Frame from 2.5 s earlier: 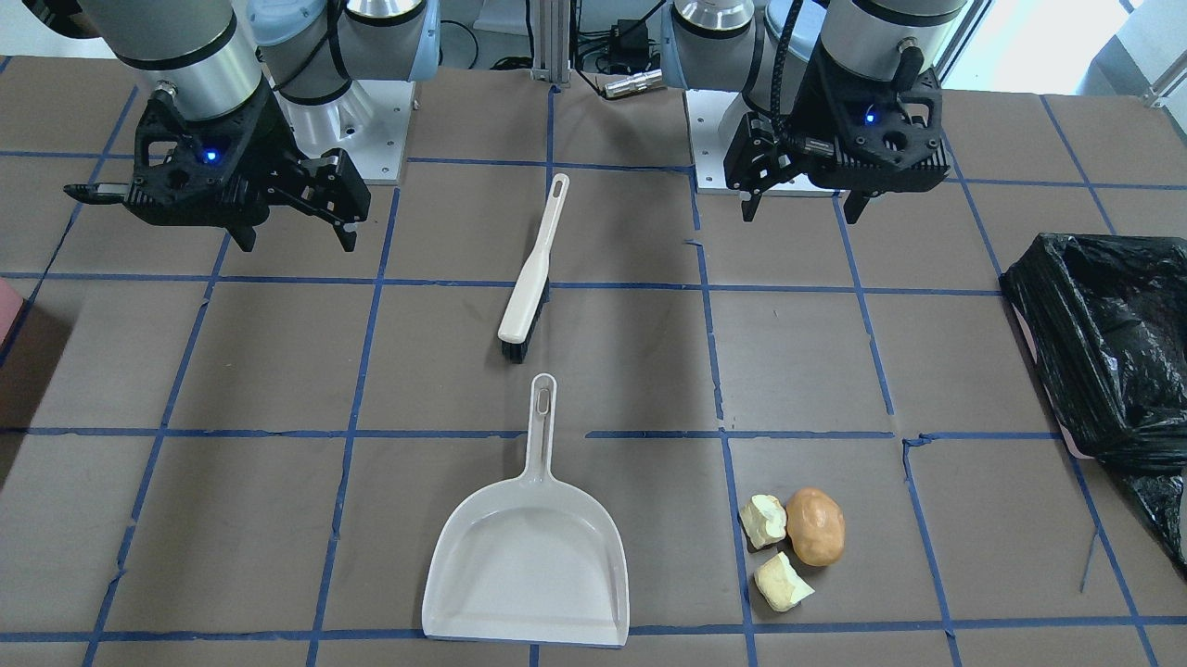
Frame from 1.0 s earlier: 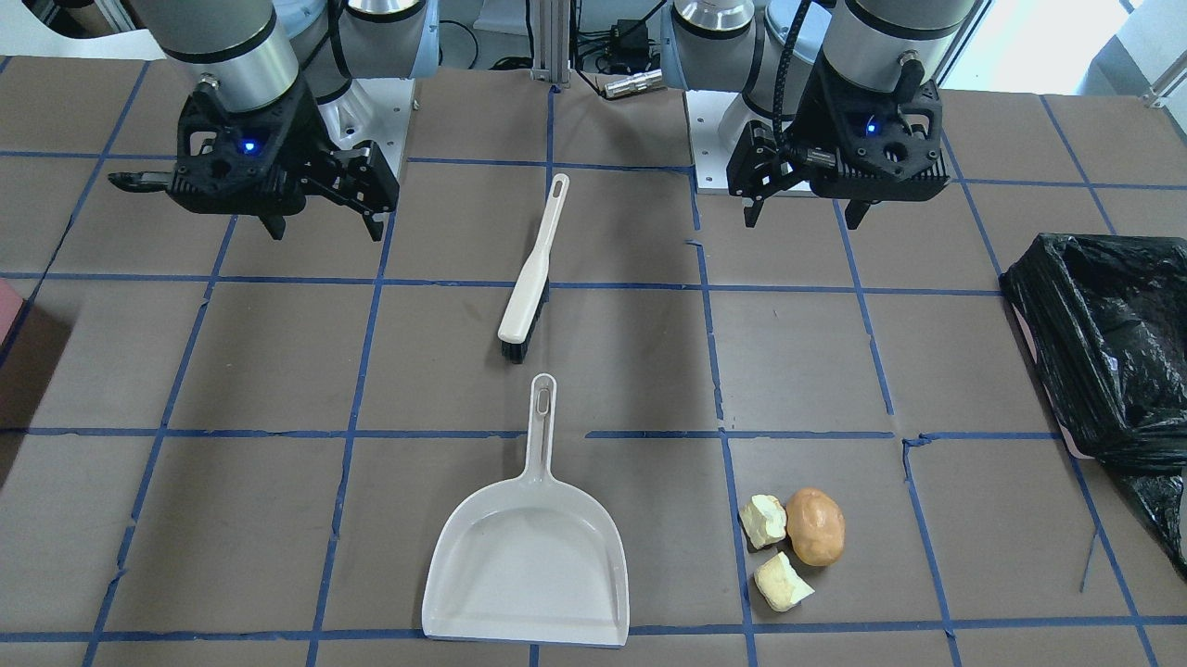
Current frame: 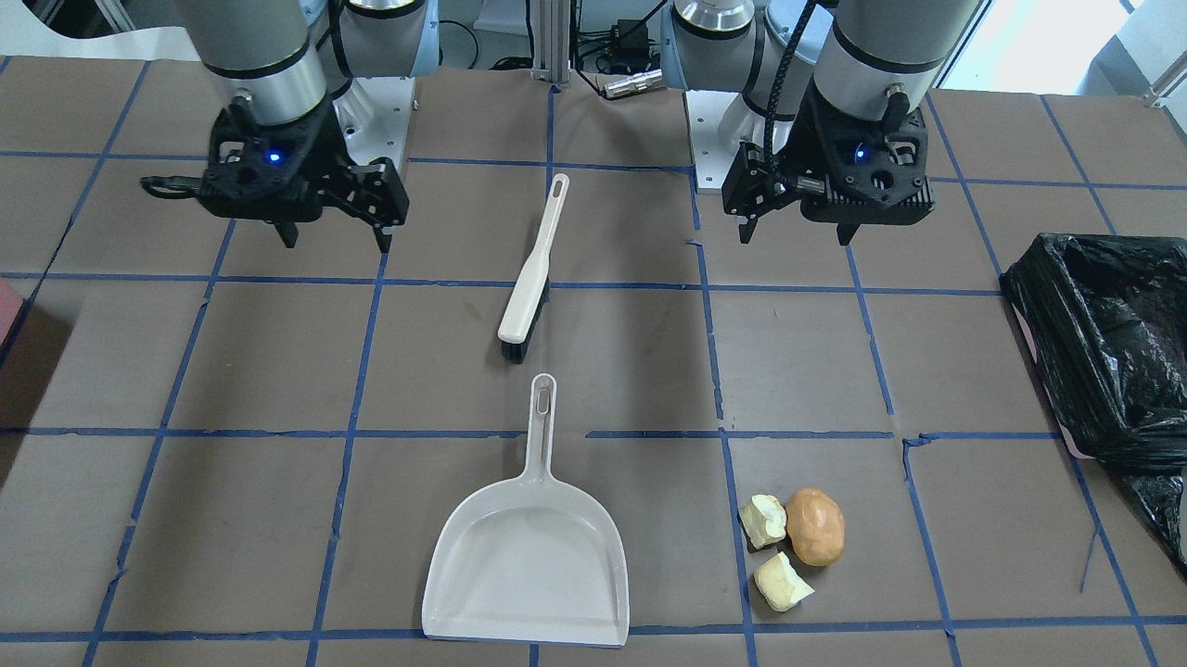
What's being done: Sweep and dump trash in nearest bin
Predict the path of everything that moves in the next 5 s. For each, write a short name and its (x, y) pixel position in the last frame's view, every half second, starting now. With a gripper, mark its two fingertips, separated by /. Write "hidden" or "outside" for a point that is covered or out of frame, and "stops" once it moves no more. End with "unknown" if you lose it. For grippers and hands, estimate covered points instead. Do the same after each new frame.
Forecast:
white dustpan: (529, 548) (529, 548) (529, 548) (529, 548) (529, 548) (529, 548) (532, 552) (540, 558) (548, 565) (663, 540) (779, 516)
robot's left gripper: (835, 240)/(746, 237) (796, 283)/(712, 277) (735, 326)/(654, 316) (639, 385)/(562, 376) (597, 409)/(526, 404) (575, 408)/(506, 402) (560, 419)/(512, 415) (547, 420)/(524, 418) (584, 425)/(559, 420) (712, 409)/(686, 401) (859, 387)/(834, 373)
robot's right gripper: (387, 247)/(300, 242) (314, 259)/(222, 254) (303, 260)/(207, 257) (300, 262)/(205, 259) (283, 266)/(187, 263) (264, 263)/(166, 260) (265, 259)/(167, 257) (266, 259)/(169, 257) stops

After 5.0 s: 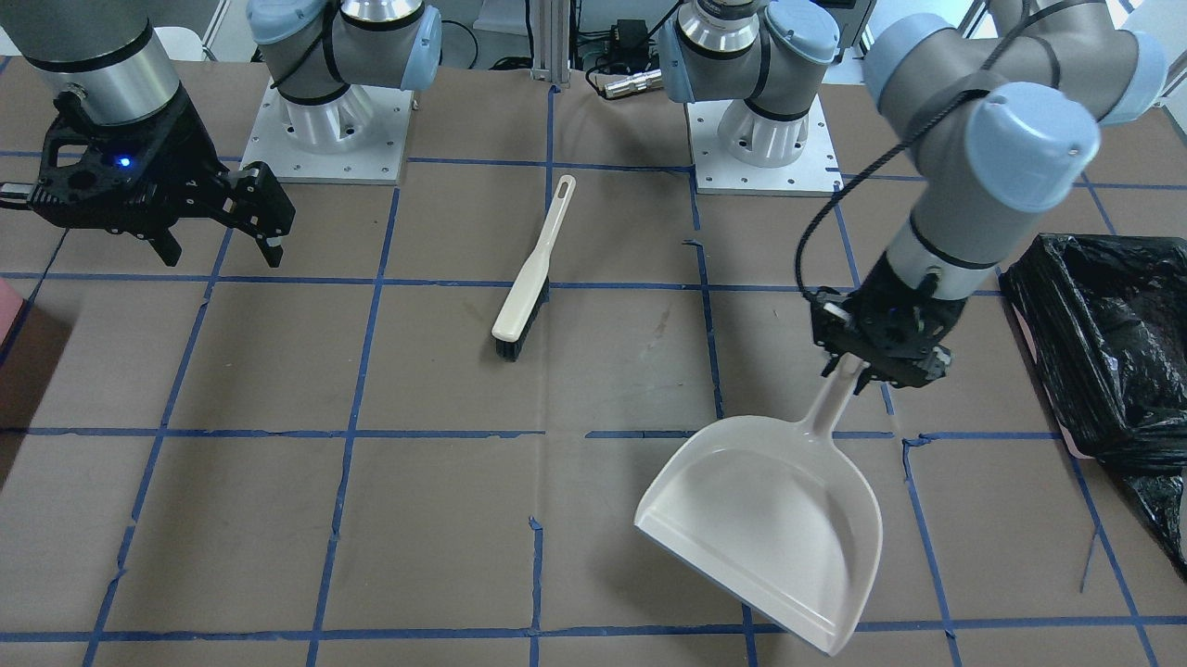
white dustpan: (770, 517) (884, 502) (923, 502) (943, 505) (932, 511) (921, 517) (913, 517) (905, 517) stops
robot's left gripper: (845, 388)/(820, 374) (992, 393)/(969, 375) (1068, 432)/(1048, 410) (1074, 450)/(1058, 427) (1058, 464)/(1045, 441) (1054, 483)/(1041, 459) (1039, 485)/(1026, 462) (1031, 485)/(1020, 462) stops
robot's right gripper: (272, 262)/(177, 260) (276, 260)/(181, 258) (374, 251)/(286, 245) (475, 240)/(399, 226) (521, 237)/(459, 214) (546, 236)/(495, 211) (558, 229)/(513, 203) (565, 220)/(521, 194) (570, 221)/(526, 196) (571, 228)/(528, 202) (572, 229)/(532, 207)

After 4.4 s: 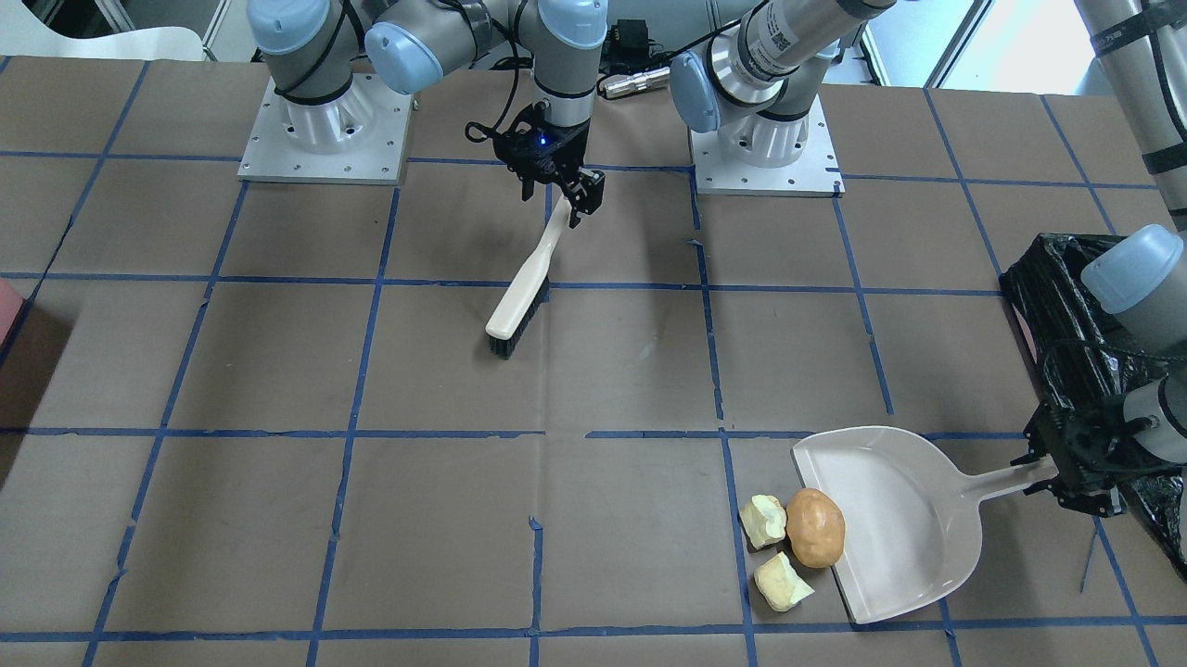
white brush with black bristles: (529, 272) (529, 272) (529, 272) (529, 272) (531, 277) (535, 281) (561, 302) (612, 339) (662, 377) (703, 447) (710, 490)
robot's right gripper: (571, 227)/(528, 201) (572, 229)/(531, 206) (573, 229)/(536, 209) (573, 231)/(545, 217) (567, 230)/(551, 223) (566, 232)/(551, 225) (598, 231)/(582, 227) (625, 257)/(607, 256) (657, 299)/(637, 300) (690, 358)/(671, 361) (681, 403)/(661, 407)

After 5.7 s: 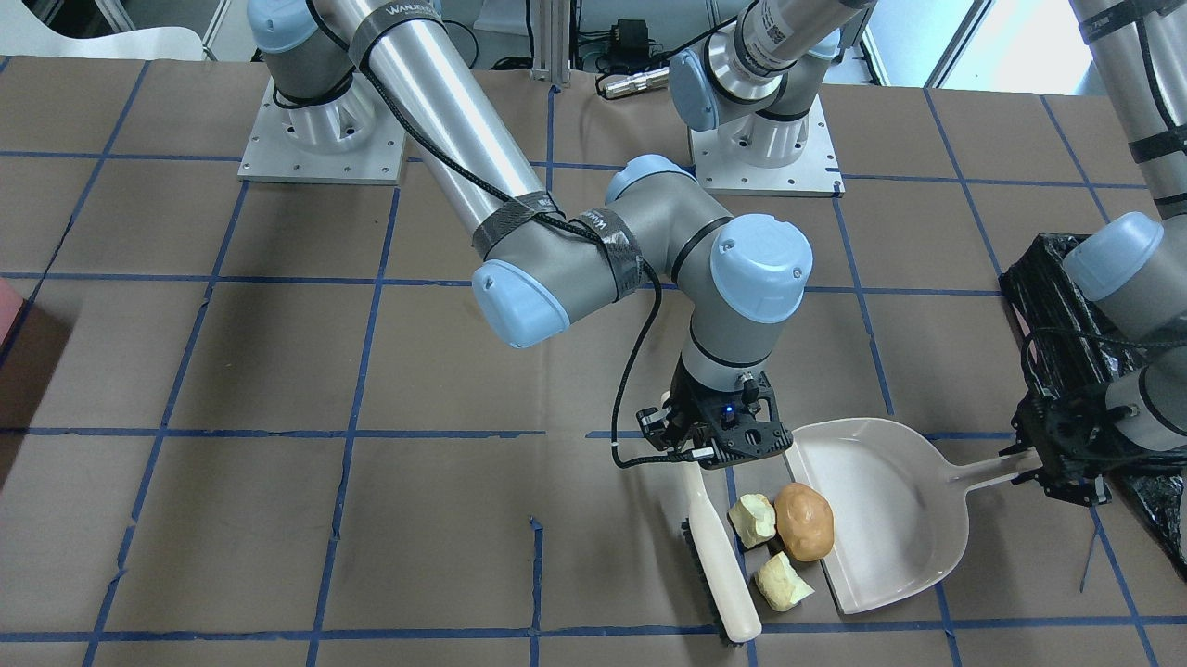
white dustpan: (887, 508) (887, 508) (885, 508) (883, 508) (880, 508) (870, 508) (888, 501) (941, 489) (995, 476) (1059, 407) (1123, 338)
white brush with black bristles: (716, 543) (735, 524) (762, 502) (793, 478) (825, 454) (801, 478) (727, 470) (644, 394) (562, 319) (554, 306) (545, 293)
brown potato: (803, 521) (803, 521) (823, 516) (856, 509) (888, 501) (892, 497) (910, 487) (960, 466) (1011, 446) (1080, 378) (1149, 310)
pale yellow food chunk: (751, 519) (754, 517) (770, 506) (794, 487) (817, 469) (818, 461) (835, 456) (886, 445) (937, 433) (1014, 373) (1090, 314)
yellow food chunk with orange crust: (781, 584) (788, 581) (805, 571) (829, 556) (853, 541) (855, 530) (878, 518) (941, 505) (1004, 492) (1077, 425) (1151, 358)
robot's left gripper: (1012, 479)/(1001, 456) (1012, 479)/(1001, 456) (1014, 478)/(1003, 455) (1014, 477)/(1003, 454) (1009, 477)/(998, 454) (991, 478)/(981, 456) (982, 478)/(971, 455) (1013, 462)/(999, 440) (1071, 415)/(1054, 395) (1168, 342)/(1147, 325) outside
robot's right gripper: (690, 452)/(671, 456) (705, 441)/(686, 446) (733, 415)/(715, 419) (782, 381)/(764, 384) (827, 359)/(807, 361) (804, 377)/(782, 379) (706, 414)/(685, 415) (629, 332)/(608, 333) (568, 237)/(548, 237) (547, 220)/(529, 221) (548, 217)/(530, 217)

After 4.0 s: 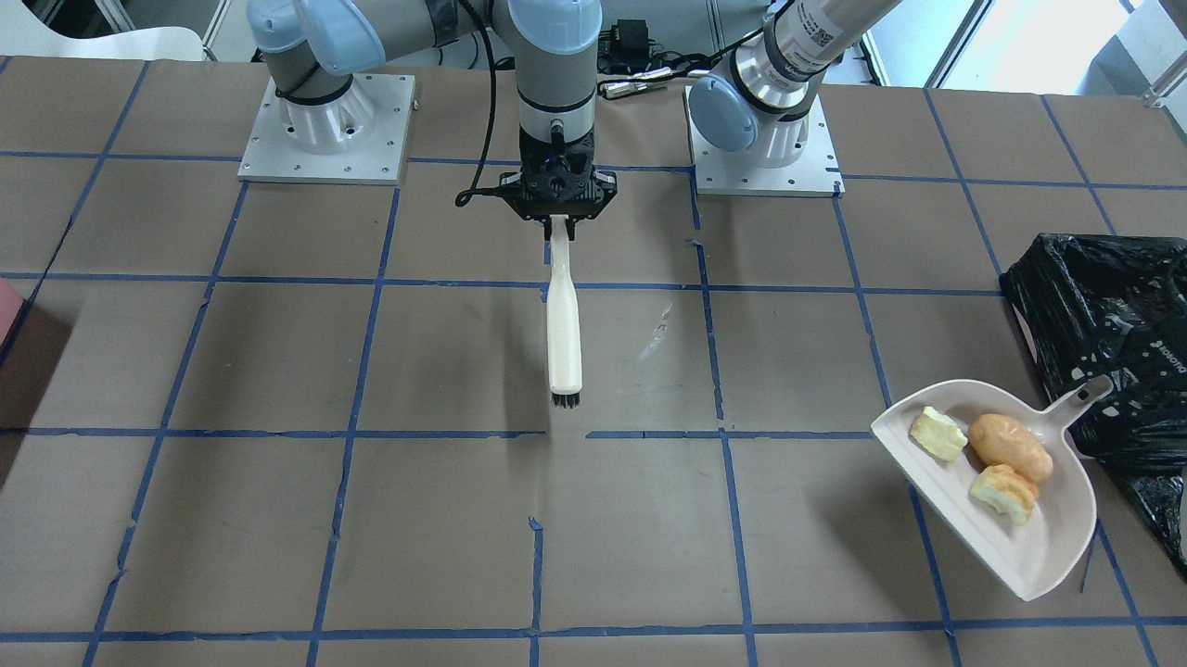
white dustpan: (994, 476) (1058, 407) (1123, 339) (1158, 291) (1165, 263) (1170, 253) (1174, 254) (1177, 254) (1175, 271) (1166, 309) (1102, 365)
white brush with black bristles: (562, 319) (554, 306) (545, 293) (540, 287) (537, 287) (538, 289) (541, 292) (545, 294) (540, 295) (530, 296) (526, 296)
brown potato: (1011, 446) (1080, 379) (1148, 311) hidden hidden hidden hidden hidden hidden hidden hidden
pale yellow food chunk: (937, 434) (1013, 374) (1089, 314) (1134, 270) (1149, 240) (1151, 237) (1148, 245) hidden hidden hidden hidden
yellow food chunk with orange crust: (1003, 493) (1077, 426) (1150, 358) hidden hidden hidden (1170, 339) (1142, 377) stops
robot's left gripper: (1070, 415)/(1053, 395) (1167, 343)/(1146, 326) outside outside outside outside outside outside outside outside outside
robot's right gripper: (568, 237)/(549, 238) (547, 220)/(529, 221) (548, 217)/(530, 217) (547, 216)/(529, 217) (542, 217)/(524, 217) (542, 221)/(525, 222) (547, 226)/(530, 226) (548, 227)/(531, 227) (550, 227)/(530, 228) (567, 225)/(510, 227) (558, 237)/(492, 238)

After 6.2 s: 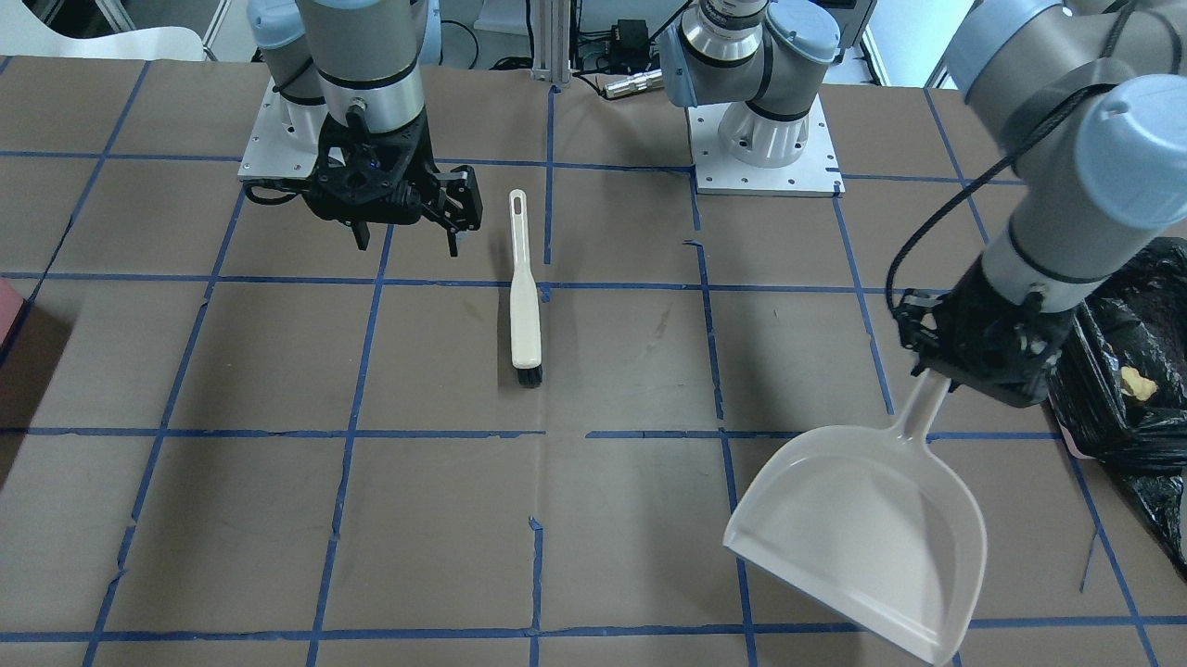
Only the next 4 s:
white dustpan: (868, 526) (728, 553) (638, 563) (554, 570) (537, 563) (525, 554) stops
robot's left gripper: (952, 383)/(923, 370) (789, 419)/(762, 408) (675, 431)/(649, 423) (593, 430)/(567, 426) (568, 431)/(544, 428) (555, 424)/(530, 420) (581, 425)/(515, 416) (671, 413)/(594, 410) (801, 335)/(718, 329)
robot's right gripper: (452, 253)/(369, 246) (385, 252)/(291, 242) (333, 254)/(235, 244) (330, 253)/(232, 244) (335, 239)/(239, 232) (335, 228)/(238, 222) stops

